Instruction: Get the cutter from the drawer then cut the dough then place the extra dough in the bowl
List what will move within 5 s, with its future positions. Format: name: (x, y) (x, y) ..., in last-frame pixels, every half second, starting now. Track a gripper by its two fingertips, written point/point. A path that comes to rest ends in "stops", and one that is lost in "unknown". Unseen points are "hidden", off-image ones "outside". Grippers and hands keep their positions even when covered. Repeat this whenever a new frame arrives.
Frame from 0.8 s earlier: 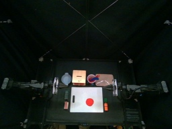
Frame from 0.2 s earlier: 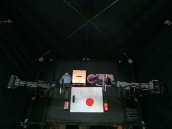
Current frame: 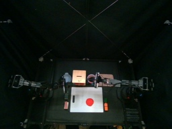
wooden drawer with red front: (79, 81) (79, 81) (79, 81) (79, 81) (79, 81) (79, 81) (79, 80) (79, 80) (79, 82) (79, 84) (79, 85)
robot's left gripper: (74, 85)/(74, 85) (77, 86)/(77, 86) (79, 86)/(79, 86) (79, 87)/(80, 87) (77, 86)/(80, 85) (77, 84)/(80, 82) (78, 83)/(80, 82) (78, 83)/(80, 82) (78, 87)/(80, 86) (78, 90)/(80, 89) (78, 92)/(80, 91)
robot's right gripper: (87, 79)/(87, 79) (77, 78)/(77, 78) (76, 79)/(76, 79) stops

